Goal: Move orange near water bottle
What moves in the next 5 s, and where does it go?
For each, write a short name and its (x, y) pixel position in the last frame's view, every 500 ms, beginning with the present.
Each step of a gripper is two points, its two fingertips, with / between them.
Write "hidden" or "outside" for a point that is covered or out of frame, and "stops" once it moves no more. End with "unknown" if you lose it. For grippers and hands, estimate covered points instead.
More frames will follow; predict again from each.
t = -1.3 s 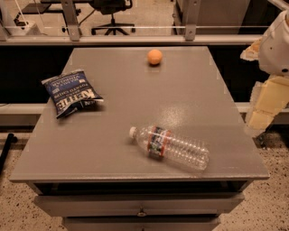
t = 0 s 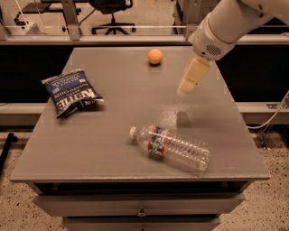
orange: (155, 57) (155, 57) (155, 57) (155, 57) hidden (150, 58) (157, 58) (167, 58) (185, 72) (196, 89) (204, 99)
robot gripper: (181, 94)/(189, 40) (159, 79)/(168, 48) (148, 71)/(157, 51) (142, 67)/(152, 53) (139, 67)/(149, 55) (142, 64)/(147, 55) (151, 64)/(153, 55) (163, 66)/(162, 55) (182, 80)/(180, 67) (195, 97)/(191, 83) (204, 108)/(198, 93)

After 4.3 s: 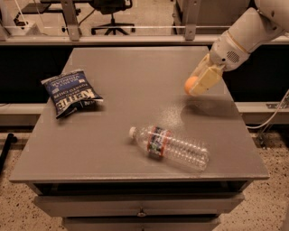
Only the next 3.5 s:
orange: (194, 86) (202, 96) (202, 105) (199, 112) (197, 115) (195, 119) (196, 121) (196, 121)
robot gripper: (192, 94)/(188, 80) (201, 104)/(195, 90) (203, 114)/(195, 99) (201, 121)/(191, 105) (200, 124)/(189, 107) (204, 131)/(187, 103) (215, 133)/(189, 92) (221, 130)/(193, 85)

